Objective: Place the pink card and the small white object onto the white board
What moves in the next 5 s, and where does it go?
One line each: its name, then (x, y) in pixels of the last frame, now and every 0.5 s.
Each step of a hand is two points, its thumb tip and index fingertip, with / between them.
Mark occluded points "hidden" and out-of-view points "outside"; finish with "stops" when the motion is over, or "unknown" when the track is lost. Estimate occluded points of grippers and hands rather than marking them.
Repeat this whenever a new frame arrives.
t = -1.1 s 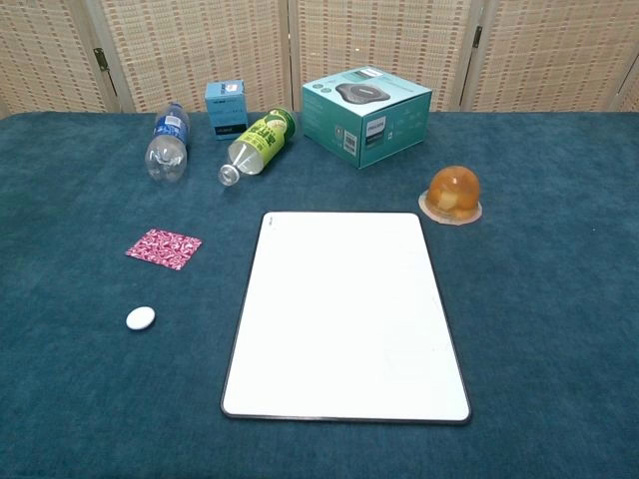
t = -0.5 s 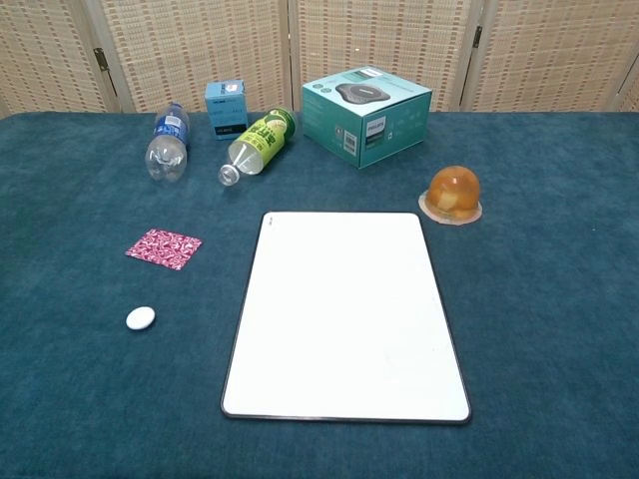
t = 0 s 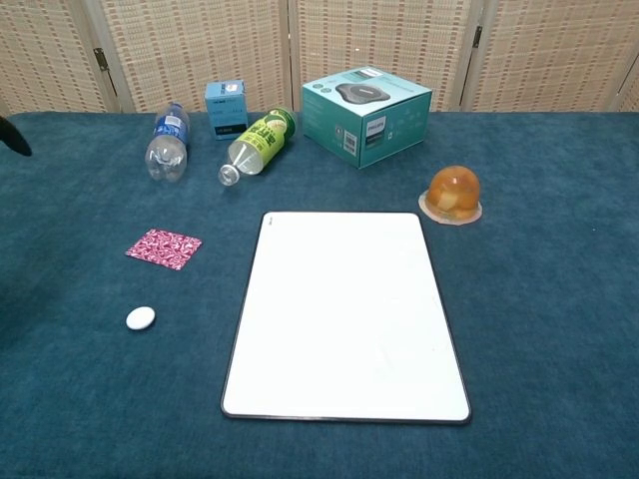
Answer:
pink patterned card: (164, 249) (164, 249) (164, 249) (164, 249) (164, 249) (170, 248) (207, 246) (274, 260) (294, 290) stops
five-fingered robot hand: (0, 210)/(30, 155) (90, 232)/(134, 188) (126, 247)/(166, 211) (143, 259)/(178, 227) (150, 263)/(182, 235) (159, 262)/(187, 235) (193, 258)/(221, 232) (257, 271)/(292, 238) (275, 297)/(329, 243) (205, 295)/(243, 259) (142, 308)/(178, 278)

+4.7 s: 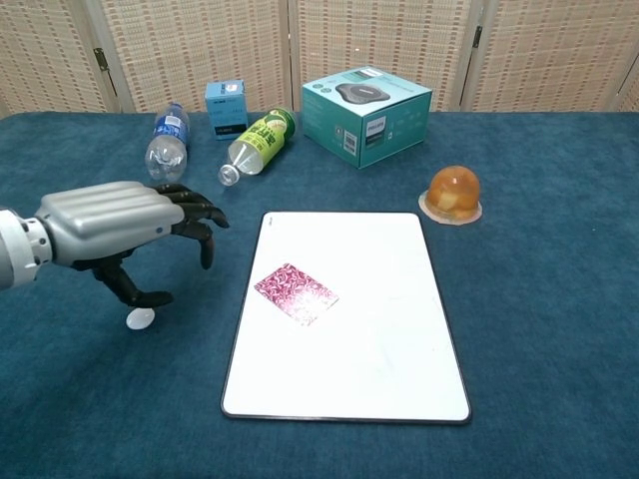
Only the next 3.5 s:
small white round magnet: (141, 318) (141, 318) (141, 318) (139, 321) (153, 314) (217, 284) (284, 285) (304, 294)
five-fingered robot hand: (171, 297)/(207, 267) (123, 315)/(159, 284) (121, 331)/(153, 303) (124, 332)/(150, 308) (141, 324)/(162, 303) (204, 294)/(225, 273) (273, 294)/(291, 273) (294, 296)/(328, 260)

